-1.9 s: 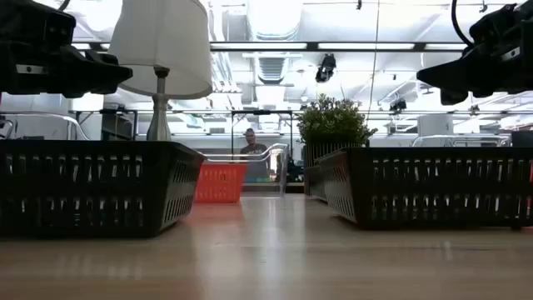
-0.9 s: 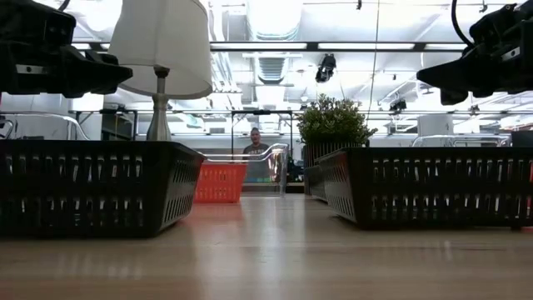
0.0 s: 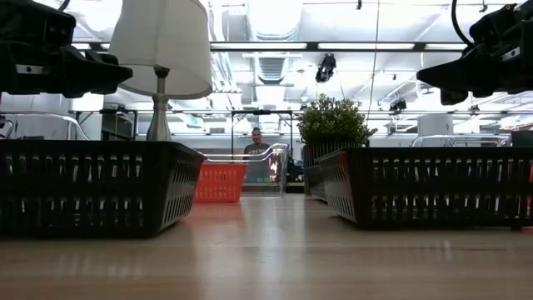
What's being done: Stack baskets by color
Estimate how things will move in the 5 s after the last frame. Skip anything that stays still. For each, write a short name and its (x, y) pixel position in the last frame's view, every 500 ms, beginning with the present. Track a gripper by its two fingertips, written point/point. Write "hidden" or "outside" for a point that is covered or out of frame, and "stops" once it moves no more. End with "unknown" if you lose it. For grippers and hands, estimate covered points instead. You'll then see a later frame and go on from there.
robot's left gripper: (129, 85)/(129, 85) (126, 70)/(126, 70) outside outside outside (225, 15)/(225, 15) (223, 81)/(223, 81) (212, 111)/(211, 111) (213, 148)/(209, 153) (208, 167)/(205, 172) (198, 177)/(197, 179)
robot's right gripper: (417, 89)/(417, 89) (416, 90)/(416, 90) (413, 77)/(413, 77) (417, 18)/(417, 18) outside outside outside outside outside outside outside

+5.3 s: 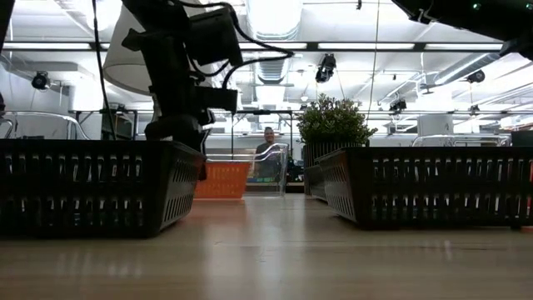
orange plastic basket: (207, 180) (236, 113) (266, 30) (254, 3) hidden hidden hidden hidden hidden hidden hidden
robot's left gripper: (200, 173)/(200, 173) (239, 103)/(239, 103) outside outside outside outside outside outside outside outside outside

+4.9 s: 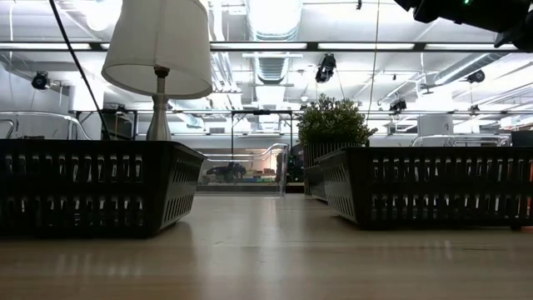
robot's right gripper: outside outside outside outside outside outside (366, 18)/(366, 18) (384, 32)/(384, 32) (385, 35)/(385, 35) (380, 38)/(380, 38) (376, 11)/(376, 11)

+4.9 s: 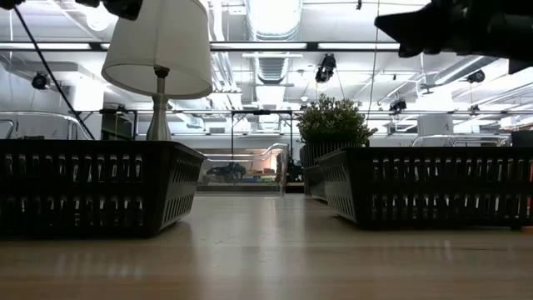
clear plastic bin: (451, 169) (451, 169) (451, 169) (451, 169) (451, 169) (451, 169) (451, 169) (450, 165) (447, 159) (443, 146) (429, 110)
robot's right gripper: (376, 17)/(376, 17) (365, 38)/(365, 38) (426, 72)/(426, 72) (424, 79)/(428, 82) (394, 111)/(404, 111) (385, 141)/(395, 137) (386, 156)/(397, 152) (383, 166)/(389, 164) (386, 162)/(386, 162) (392, 141)/(392, 141) (388, 107)/(388, 107)

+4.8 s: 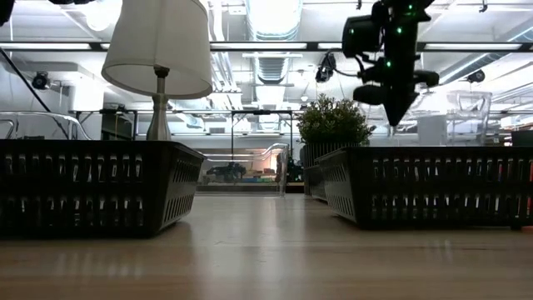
clear plastic bin: (436, 123) (419, 91) (378, 57) (332, 43) (281, 43) (255, 69) (238, 100) (237, 111) (238, 115) (233, 127) (232, 132)
robot's right gripper: (392, 119)/(392, 119) (385, 90)/(385, 90) (362, 50)/(362, 50) (333, 8)/(333, 8) (294, 22)/(294, 22) (269, 53)/(269, 53) (249, 93)/(249, 93) (248, 99)/(248, 99) (245, 103)/(245, 103) (240, 111)/(240, 111) (239, 120)/(239, 120)

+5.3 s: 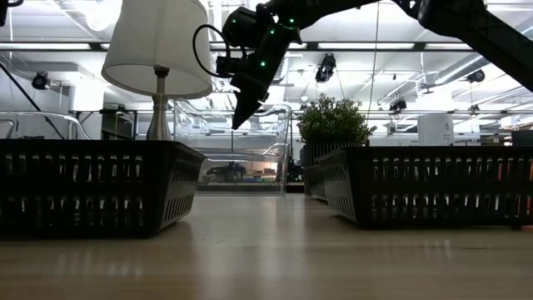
clear plastic bin: (232, 133) (232, 137) (231, 159) stops
robot's right gripper: (239, 120)/(239, 120) (239, 120)/(239, 120) (250, 102)/(251, 102) (283, 67)/(283, 68) (340, 53)/(340, 53) (353, 69)/(353, 69) (362, 78)/(357, 81) (412, 53)/(391, 70) (393, 101)/(374, 110) (388, 147)/(373, 148) (381, 156)/(371, 155)

